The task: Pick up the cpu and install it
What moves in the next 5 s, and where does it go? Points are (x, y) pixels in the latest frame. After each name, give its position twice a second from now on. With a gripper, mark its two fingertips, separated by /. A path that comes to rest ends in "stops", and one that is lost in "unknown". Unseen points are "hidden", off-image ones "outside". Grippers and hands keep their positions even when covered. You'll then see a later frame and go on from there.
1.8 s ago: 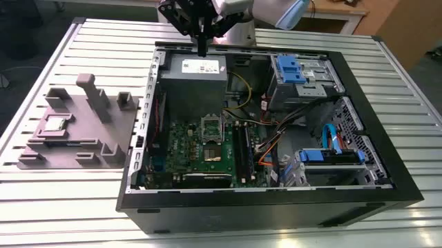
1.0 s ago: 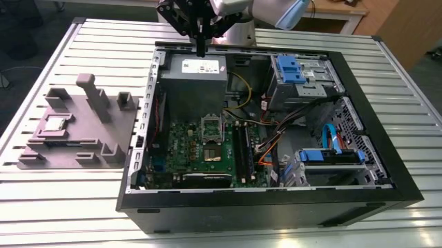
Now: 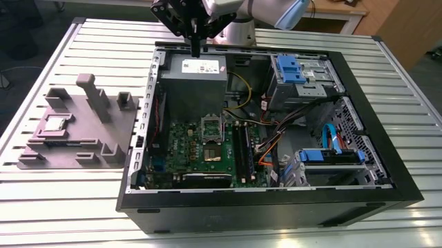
gripper: (198, 57)/(198, 57) (196, 57)/(196, 57) (195, 57)/(195, 57) (194, 57)/(194, 57) (193, 58)/(193, 58) (192, 58)/(192, 58) (192, 58)/(192, 58) (192, 58)/(191, 58) (188, 58)/(188, 58) stops

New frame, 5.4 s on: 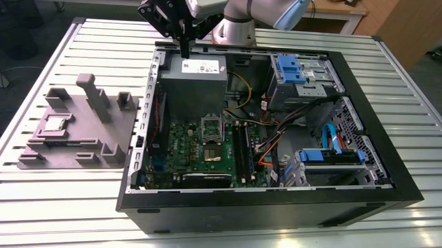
gripper: (187, 58)/(187, 58) (186, 59)/(186, 59) (186, 59)/(186, 59) (185, 59)/(184, 59) (183, 60)/(183, 60) (182, 60)/(182, 60) (181, 60)/(180, 60) (180, 60)/(180, 60) (179, 60)/(179, 60) stops

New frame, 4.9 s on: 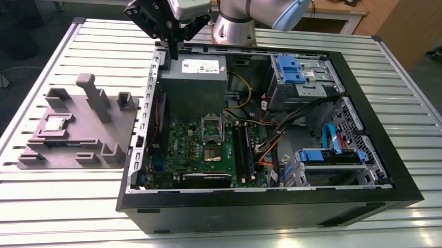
gripper: (176, 60)/(176, 60) (175, 60)/(175, 60) (174, 61)/(174, 61) (173, 61)/(173, 61) (173, 61)/(173, 61) (172, 61)/(172, 61) (172, 61)/(172, 61) (171, 61)/(171, 61) stops

